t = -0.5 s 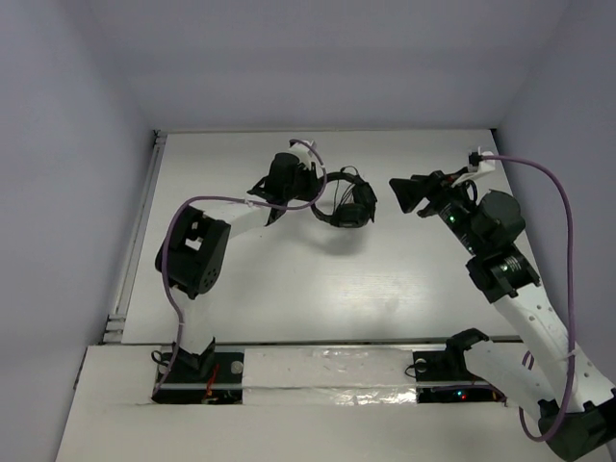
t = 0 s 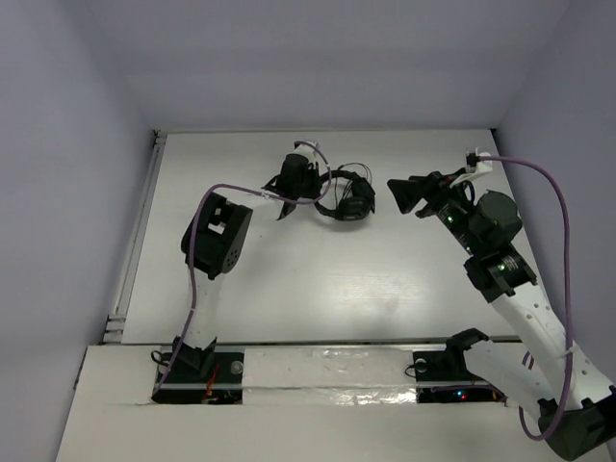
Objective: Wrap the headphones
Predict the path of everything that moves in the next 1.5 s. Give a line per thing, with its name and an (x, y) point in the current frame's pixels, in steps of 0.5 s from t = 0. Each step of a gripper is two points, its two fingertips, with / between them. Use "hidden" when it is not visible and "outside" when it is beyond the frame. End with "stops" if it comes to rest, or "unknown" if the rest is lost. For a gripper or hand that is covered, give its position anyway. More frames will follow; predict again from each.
robot's left gripper: (317, 186)/(321, 186) (313, 182)/(327, 183) (288, 170)/(321, 169) (227, 157)/(264, 152)
robot's right gripper: (391, 179)/(410, 176) (393, 178)/(413, 175) (396, 176)/(421, 174) (427, 181)/(453, 181)

